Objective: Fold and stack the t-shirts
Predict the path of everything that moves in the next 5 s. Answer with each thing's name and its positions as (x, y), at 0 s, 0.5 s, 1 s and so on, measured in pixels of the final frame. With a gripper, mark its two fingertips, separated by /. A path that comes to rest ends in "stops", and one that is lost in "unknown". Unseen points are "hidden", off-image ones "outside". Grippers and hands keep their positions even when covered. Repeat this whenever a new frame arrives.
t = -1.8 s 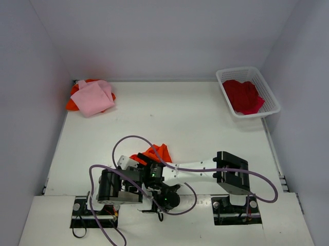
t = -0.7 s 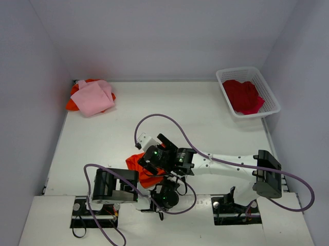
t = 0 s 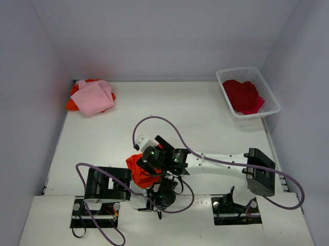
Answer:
robot's left gripper: (172, 166)/(173, 166) (169, 166)/(171, 166) (169, 166)/(171, 166) (169, 166)/(170, 166) (165, 162)/(166, 162) (164, 161)/(165, 162) (162, 160)/(176, 166) (138, 151)/(155, 155) (124, 150)/(143, 153) (112, 150)/(131, 150) (111, 151)/(129, 151)
robot's right gripper: (150, 165)/(163, 148) (146, 164)/(157, 147) (141, 158)/(152, 142) (140, 156)/(151, 139) (137, 157)/(148, 141) (137, 156)/(148, 140) (140, 154)/(151, 138) (143, 145)/(156, 130) (149, 147)/(162, 132) (157, 152)/(170, 137) (157, 153)/(170, 138)

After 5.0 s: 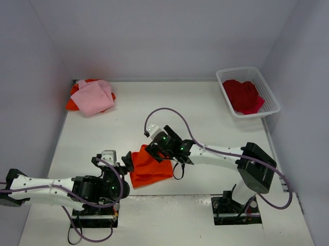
orange t-shirt: (151, 167) (150, 168) (149, 169) (148, 169) (148, 169) (148, 169) (147, 169) (147, 168) (147, 162) (149, 156) (155, 147)
robot's left gripper: (111, 151)/(129, 151) (109, 151)/(127, 151) (108, 152)/(126, 151) (115, 153)/(133, 153) (122, 147)/(138, 146) (132, 138)/(146, 137) (128, 133)/(142, 131) (118, 131)/(131, 128) (113, 134)/(126, 130) (110, 136)/(124, 131) (111, 139)/(125, 135)
robot's right gripper: (157, 153)/(170, 138) (152, 155)/(164, 141) (157, 158)/(172, 145) (157, 163)/(173, 151) (155, 157)/(173, 146) (156, 153)/(175, 143) (154, 159)/(173, 150) (154, 172)/(171, 163) (149, 171)/(167, 165) (154, 161)/(173, 159) (161, 152)/(179, 152)

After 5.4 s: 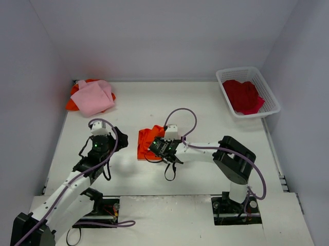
orange t-shirt: (158, 144) (157, 143) (158, 143) (158, 144) (158, 144) (159, 144) (162, 143) (162, 144) (150, 143) (136, 140) (130, 136)
robot's left gripper: (112, 140)/(125, 135) (119, 150)/(131, 145) (131, 150)/(141, 146) (136, 144)/(146, 141) (140, 144)/(148, 142) (148, 145)/(156, 144) (152, 144)/(158, 144) (158, 145)/(159, 145) (147, 147)/(149, 147) (126, 137)/(128, 136) (128, 135)/(129, 135)
robot's right gripper: (163, 150)/(181, 151) (161, 150)/(180, 150) (161, 149)/(180, 150) (163, 150)/(181, 151) (163, 150)/(181, 151) (163, 151)/(182, 151) (164, 151)/(182, 151) (165, 151)/(183, 151) (168, 153)/(187, 153) (173, 150)/(192, 150) (173, 150)/(192, 150)

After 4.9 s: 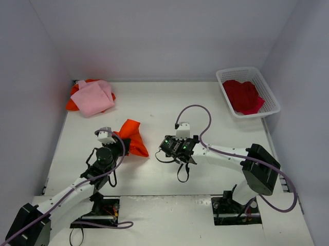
orange t-shirt: (131, 139) (129, 112) (116, 96) (105, 86) (95, 79) (92, 72) (93, 78) (95, 91) (94, 92) (90, 91) (87, 91)
pink t-shirt: (93, 98) (93, 98) (93, 98) (93, 98) (93, 98) (93, 98) (93, 98) (93, 99) (92, 99) (88, 99) (86, 98)
robot's left gripper: (127, 138)/(128, 138) (126, 111)/(127, 111) (111, 95)/(112, 94) (93, 81)/(94, 81) (90, 78)/(91, 77) (87, 66)/(88, 65) (88, 83)/(89, 82) (94, 92)/(94, 91) (92, 97)/(92, 96) (86, 97)/(87, 96) (83, 96)/(83, 95)

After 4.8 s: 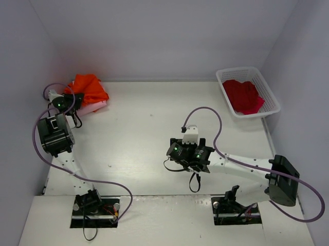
robot's left gripper: (82, 95)/(83, 94) (82, 98)/(84, 91) (79, 105)/(81, 92) (68, 103)/(72, 88) (63, 94)/(68, 78) (89, 93)/(97, 80) (97, 80)/(105, 69) (93, 82)/(100, 71) (86, 82)/(93, 71) (81, 87)/(87, 76) (79, 90)/(84, 78)
robot's right gripper: (176, 152)/(196, 152) (176, 153)/(196, 152) (176, 152)/(196, 152) (176, 152)/(197, 152) (174, 149)/(195, 149) (171, 142)/(192, 142) (175, 141)/(196, 142) (174, 142)/(196, 142) stops

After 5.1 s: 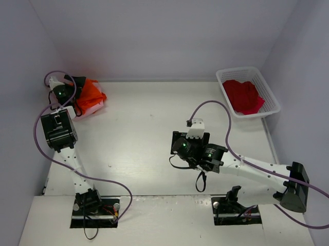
robot's left gripper: (79, 90)/(84, 78) (80, 90)/(83, 79) (81, 92)/(82, 79) (75, 83)/(75, 69) (64, 56)/(61, 43) (78, 71)/(79, 58) (83, 83)/(86, 71) (81, 88)/(85, 76) (80, 92)/(84, 79) (78, 93)/(83, 81) (77, 94)/(81, 82)
robot's right gripper: (175, 144)/(196, 145) (174, 145)/(195, 145) (173, 146)/(194, 146) (173, 146)/(194, 146) (171, 143)/(193, 143) (172, 144)/(193, 144) (170, 145)/(191, 145) (169, 146)/(190, 145) (168, 147)/(189, 146) (168, 147)/(189, 147) (166, 149)/(188, 148)

